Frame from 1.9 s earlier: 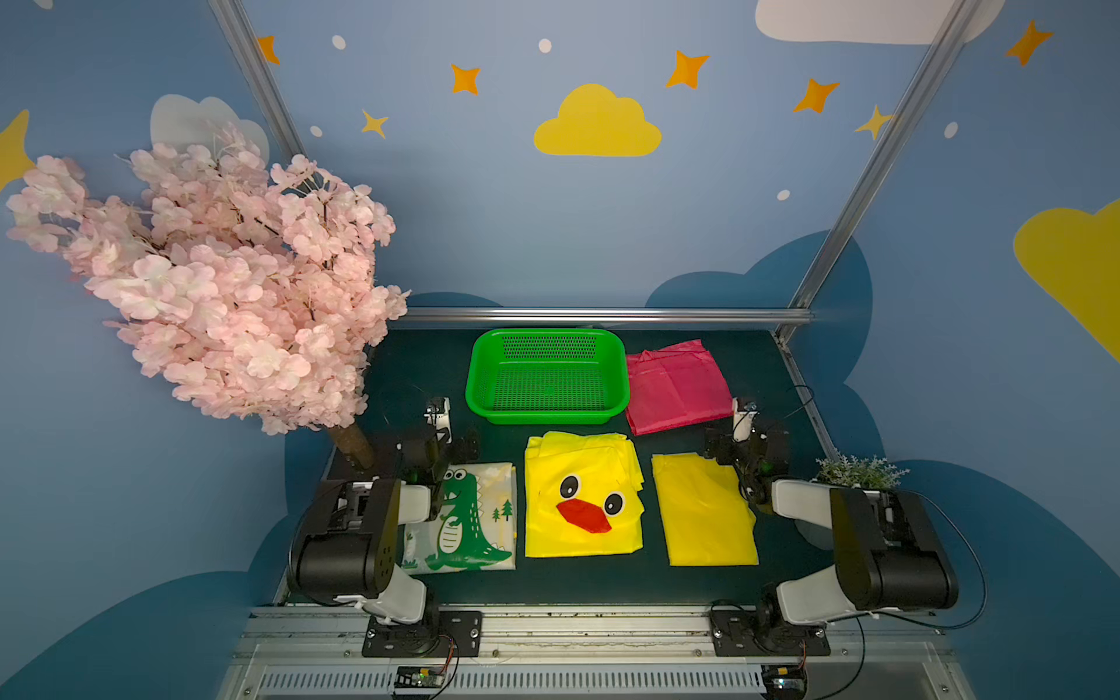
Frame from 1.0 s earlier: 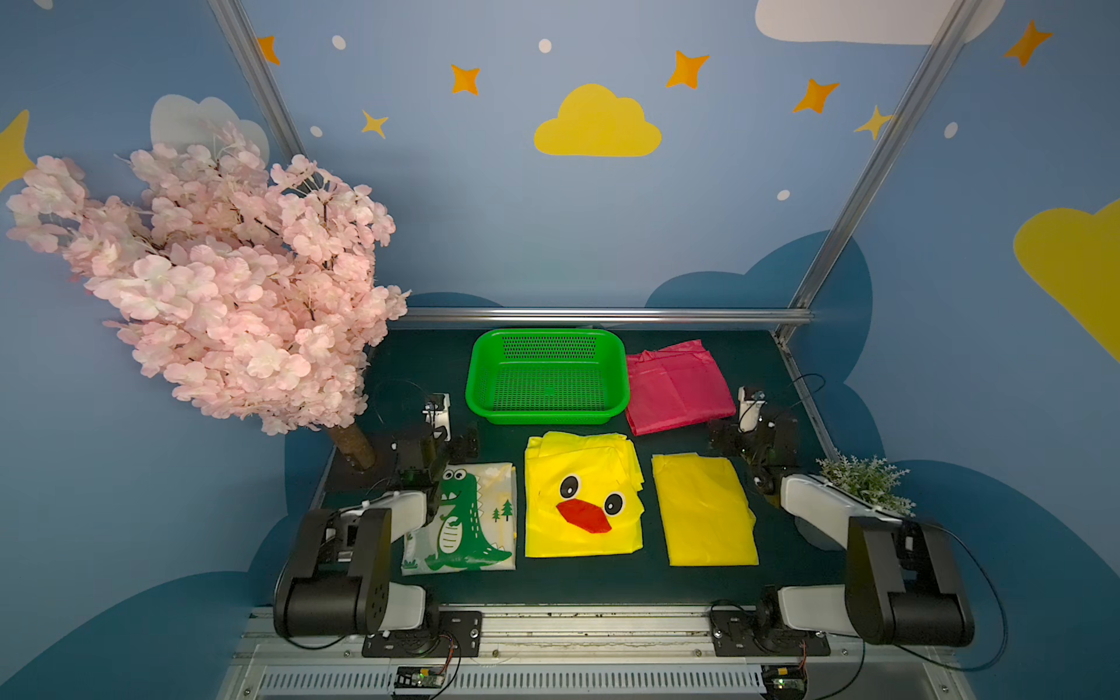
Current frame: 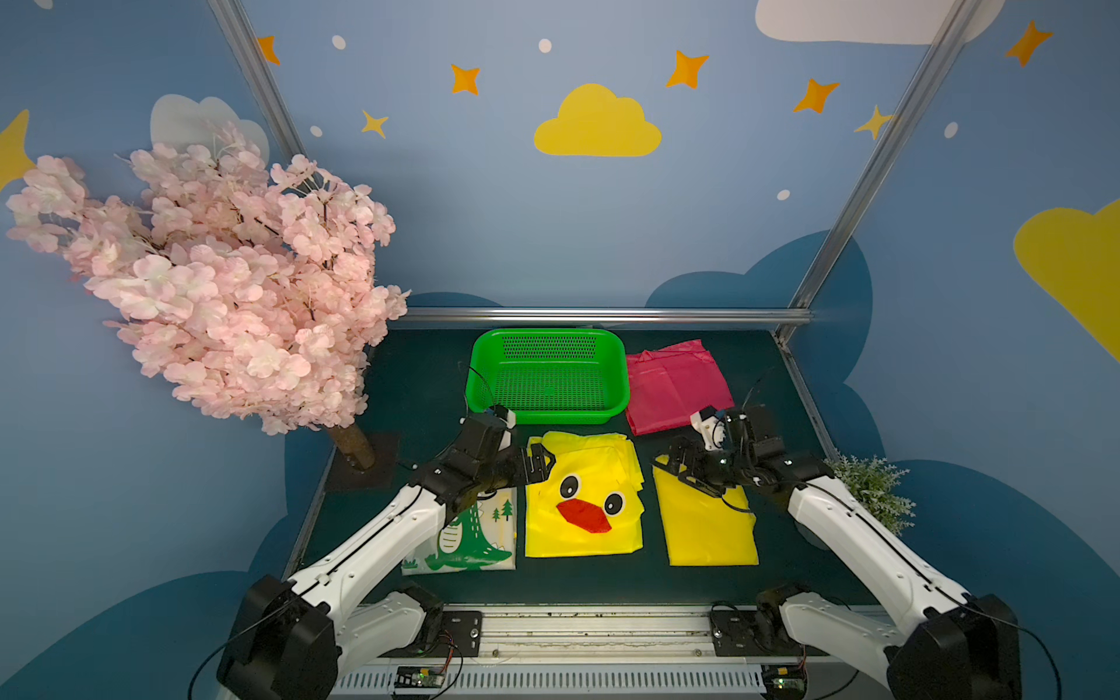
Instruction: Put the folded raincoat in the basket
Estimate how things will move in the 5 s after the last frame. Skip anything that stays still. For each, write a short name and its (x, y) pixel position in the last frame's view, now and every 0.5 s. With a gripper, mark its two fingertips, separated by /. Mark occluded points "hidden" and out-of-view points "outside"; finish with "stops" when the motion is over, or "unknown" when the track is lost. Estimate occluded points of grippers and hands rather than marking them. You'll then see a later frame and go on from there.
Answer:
yellow duck raincoat: (583, 495) (583, 495) (583, 495) (586, 498) (591, 497) (586, 448) (571, 386) (551, 373) stops
left gripper: (555, 455)/(541, 478) (557, 477)/(540, 494) (563, 488)/(541, 505) (550, 501)/(541, 509) (547, 501)/(544, 506) (540, 455)/(536, 460) (525, 392)/(521, 397) (511, 377)/(508, 382) (515, 379)/(508, 385) (526, 368)/(499, 387) (524, 395)/(505, 413)
right gripper: (656, 460)/(674, 476) (630, 485)/(653, 498) (621, 497)/(642, 512) (626, 502)/(635, 510) (627, 506)/(630, 509) (627, 464)/(630, 467) (614, 402)/(618, 406) (590, 373)/(594, 376) (582, 373)/(588, 379) (574, 371)/(598, 390) (559, 407)/(585, 424)

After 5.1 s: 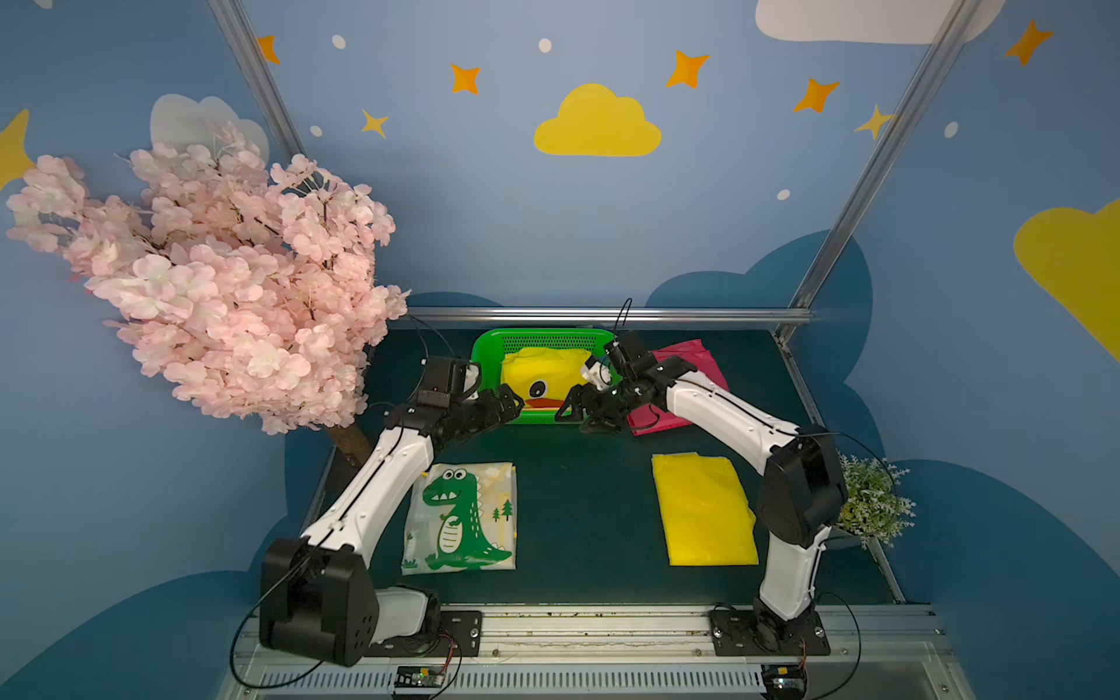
green dinosaur raincoat: (462, 518) (462, 518) (462, 518) (457, 518) (506, 516) (554, 514) (557, 513) (560, 511) (562, 508) (571, 460) (558, 381)
left gripper: (523, 401)/(506, 418) (492, 459)/(476, 476) (490, 464)/(474, 481) (490, 469)/(474, 486) (501, 471)/(485, 490) (521, 489)/(503, 507) (530, 499)/(511, 513) (525, 501)/(518, 508) (523, 499)/(520, 504) (530, 453)/(527, 459) (521, 378)/(518, 383)
right gripper: (557, 415)/(583, 430) (516, 488)/(541, 495) (493, 509)/(516, 513) (501, 511)/(504, 514) (549, 511)/(553, 514) (597, 509)/(601, 513) (600, 511)/(603, 514) (600, 511)/(604, 514) (604, 504)/(607, 508) (611, 459)/(614, 462) (595, 376)/(599, 380)

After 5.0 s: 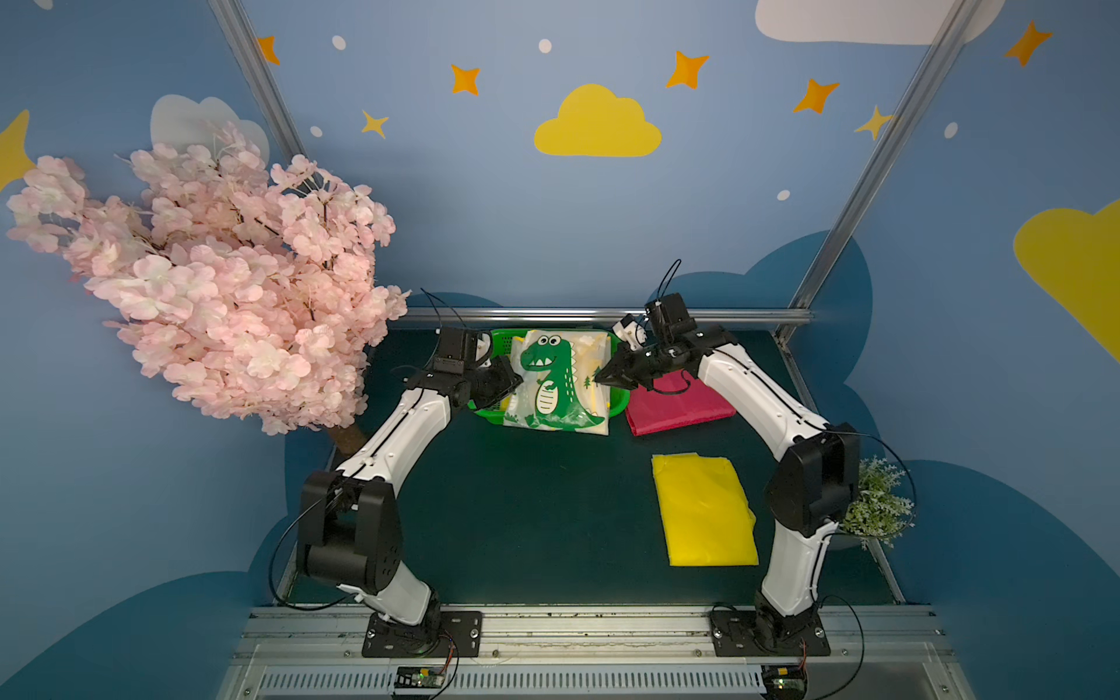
left gripper: (521, 378)/(518, 383) (515, 371)/(511, 376) (523, 367)/(503, 383) (529, 346)/(501, 369) (546, 369)/(515, 390) (546, 360)/(515, 383) (577, 376)/(553, 394) (614, 437)/(592, 454) (657, 483)/(636, 498) (684, 495)/(663, 508) (688, 501)/(670, 508)
right gripper: (595, 376)/(599, 380) (583, 366)/(586, 369) (574, 363)/(593, 378) (576, 352)/(600, 369) (558, 374)/(581, 390) (572, 360)/(597, 380) (597, 380)/(621, 392) (654, 403)/(666, 421) (684, 427)/(696, 448) (702, 434)/(717, 455) (703, 436)/(719, 457)

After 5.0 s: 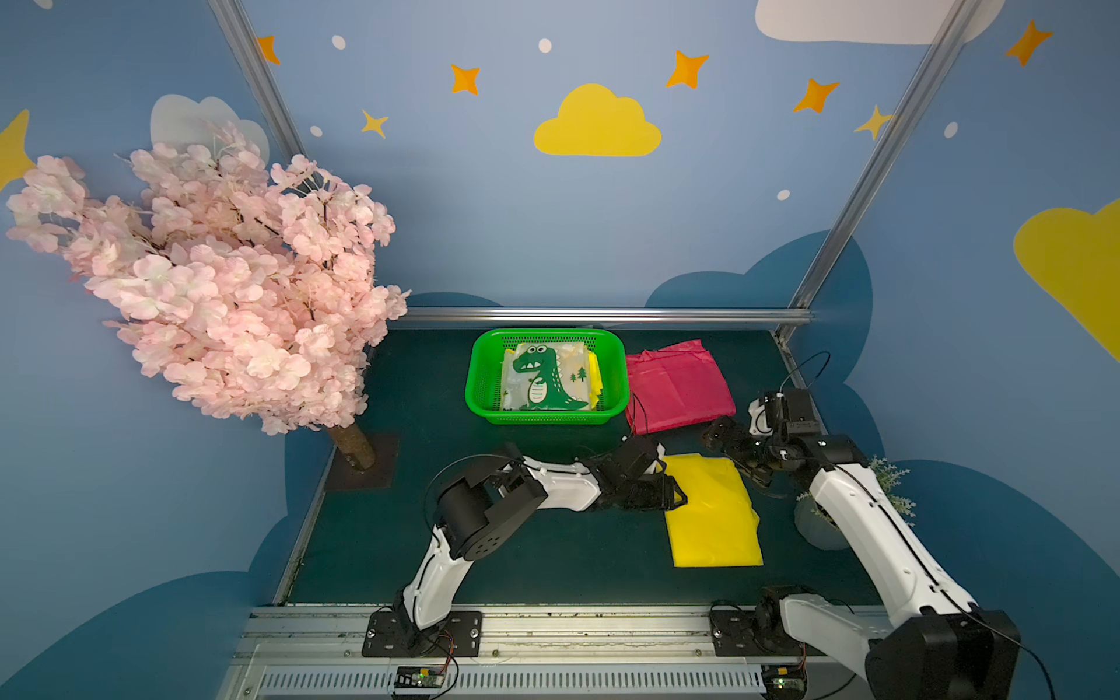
plain yellow raincoat: (709, 511) (712, 513) (663, 511) (608, 514) (599, 516) (595, 516) (596, 515) (593, 499) (583, 439) (560, 381) (553, 367)
left gripper: (688, 501)/(670, 508) (675, 501)/(672, 506) (629, 497)/(626, 503) (571, 505)/(568, 510) (577, 503)/(558, 516) (572, 502)/(555, 516) (562, 509)/(559, 514) (556, 494)/(553, 499) (548, 432)/(544, 437) (532, 371)/(529, 376) (527, 355)/(523, 360)
right gripper: (703, 436)/(719, 457) (702, 437)/(719, 459) (688, 447)/(712, 471) (662, 475)/(685, 503) (625, 498)/(656, 514) (616, 505)/(641, 511) (622, 508)/(625, 511) (621, 492)/(625, 496) (613, 441)/(616, 444) (588, 387)/(591, 390) (576, 373)/(579, 376)

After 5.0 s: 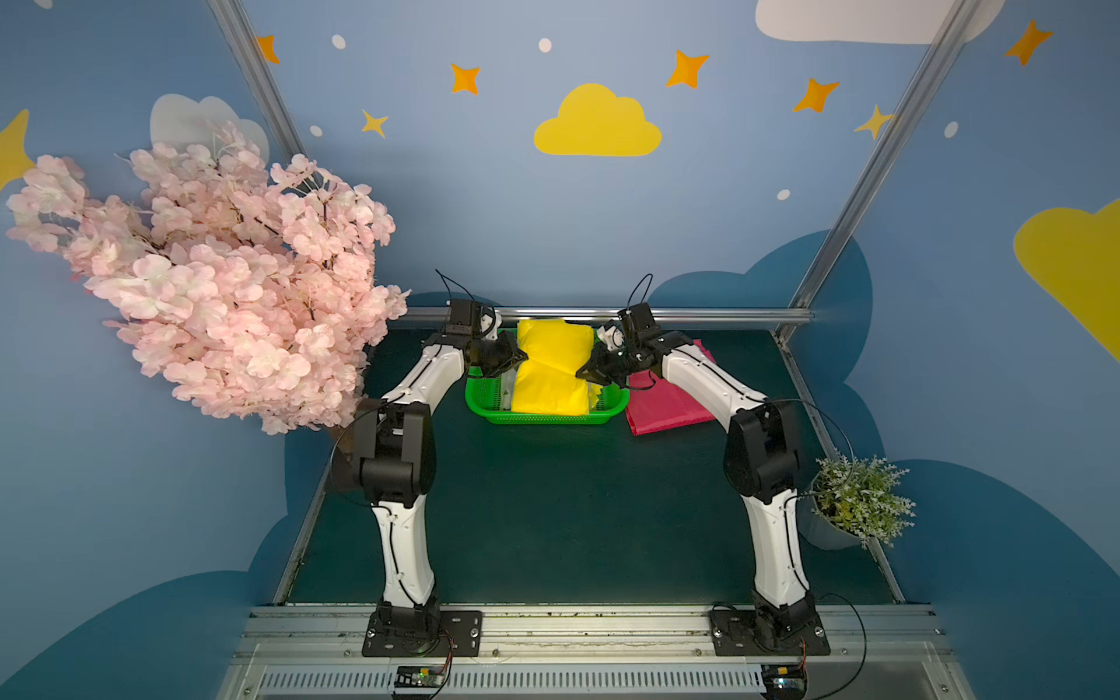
pink raincoat: (675, 387) (675, 387) (675, 387) (675, 387) (675, 387) (675, 387) (675, 387) (675, 387) (675, 391) (672, 412) (666, 439)
left gripper: (527, 355)/(523, 360) (524, 355)/(518, 363) (527, 341)/(507, 358) (539, 334)/(509, 357) (555, 339)/(523, 364) (579, 339)/(544, 360) (597, 406)/(572, 423) (591, 414)/(570, 432) (586, 415)/(566, 434) (579, 427)/(559, 445) (568, 440)/(549, 458)
right gripper: (576, 373)/(579, 376) (576, 370)/(587, 379) (577, 359)/(596, 373) (572, 360)/(594, 377) (563, 373)/(583, 390) (593, 355)/(618, 376) (647, 404)/(672, 427) (680, 409)/(699, 434) (690, 412)/(701, 430) (692, 434)/(699, 446) (686, 464)/(692, 472)

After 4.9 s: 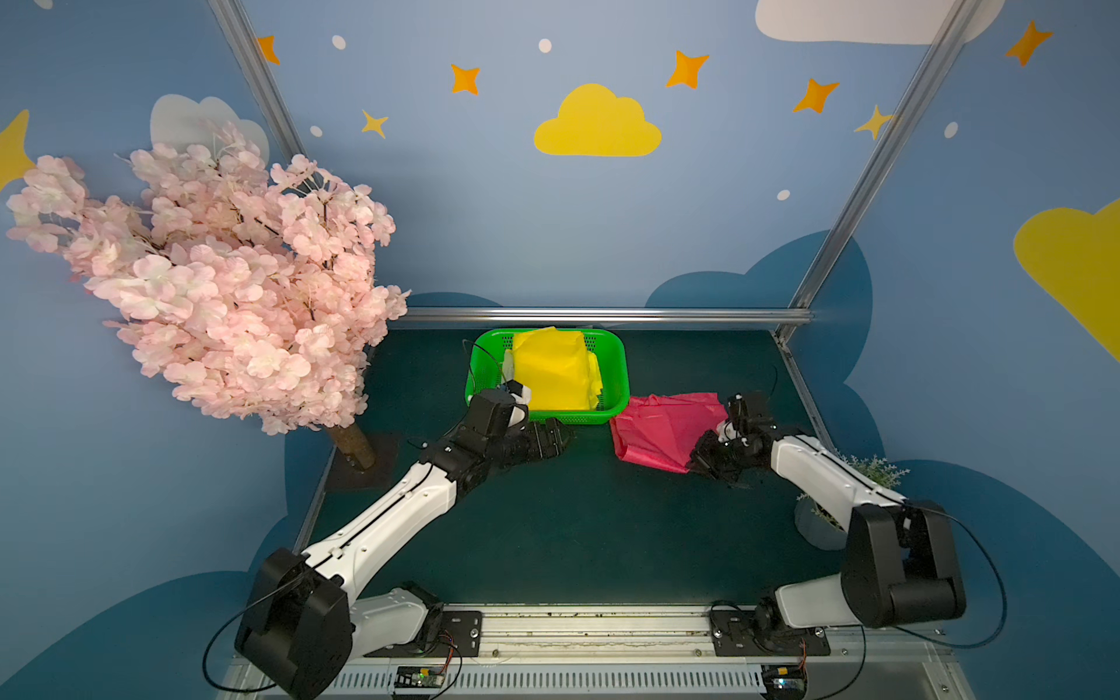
pink raincoat: (670, 432) (637, 486) (637, 486) (637, 486) (623, 482) (620, 481) (619, 481) (617, 481) (620, 488) (622, 487) (608, 442)
left gripper: (571, 437)/(551, 455) (555, 459)/(537, 476) (560, 474)/(543, 492) (583, 496)/(563, 510) (586, 503)/(565, 517) (577, 493)/(558, 507) (582, 480)/(562, 494) (579, 485)/(563, 495) (577, 503)/(570, 509) (572, 503)/(568, 509) (552, 454)/(549, 459)
right gripper: (689, 457)/(693, 464) (661, 509)/(683, 527) (672, 474)/(695, 495) (669, 479)/(701, 497) (643, 495)/(674, 509) (652, 485)/(682, 500) (653, 486)/(680, 497) (659, 492)/(670, 498) (665, 499)/(668, 502) (670, 497)/(674, 501) (657, 456)/(660, 459)

